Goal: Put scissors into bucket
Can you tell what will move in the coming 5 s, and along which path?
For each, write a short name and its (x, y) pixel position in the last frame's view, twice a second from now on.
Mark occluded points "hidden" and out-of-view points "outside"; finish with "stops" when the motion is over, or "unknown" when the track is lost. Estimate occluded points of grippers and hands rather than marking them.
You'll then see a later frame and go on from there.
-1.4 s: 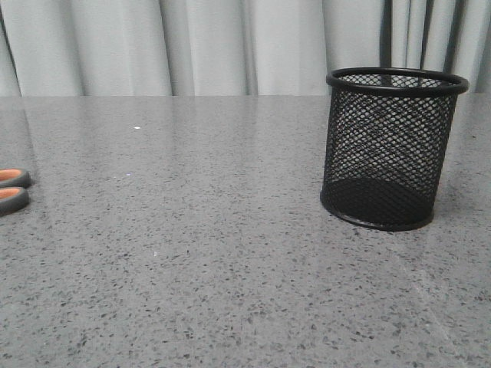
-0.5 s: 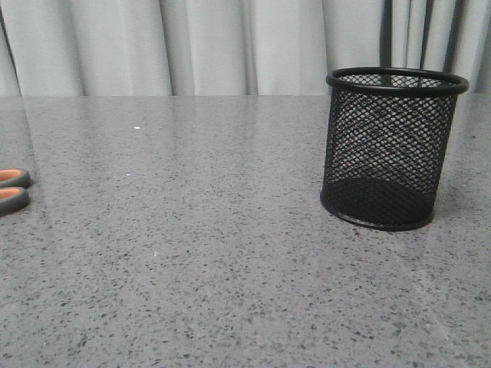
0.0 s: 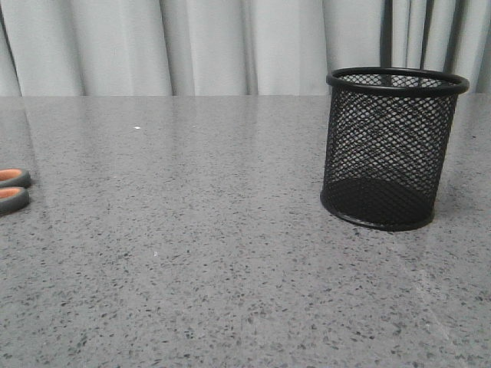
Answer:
grey and orange scissors: (12, 191) (12, 191) (12, 191) (12, 191) (12, 191) (12, 191) (12, 191) (12, 191) (14, 190) (19, 188) (21, 186)

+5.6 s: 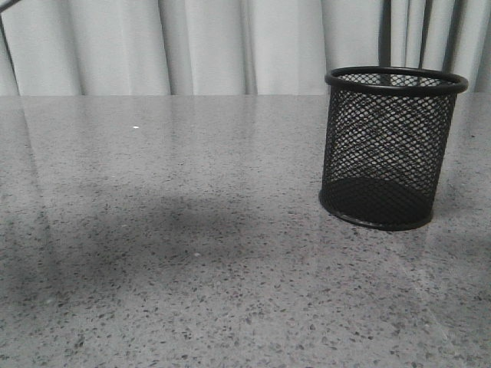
grey and orange scissors: hidden hidden hidden hidden hidden hidden (427, 42) (435, 81) (431, 93) stops

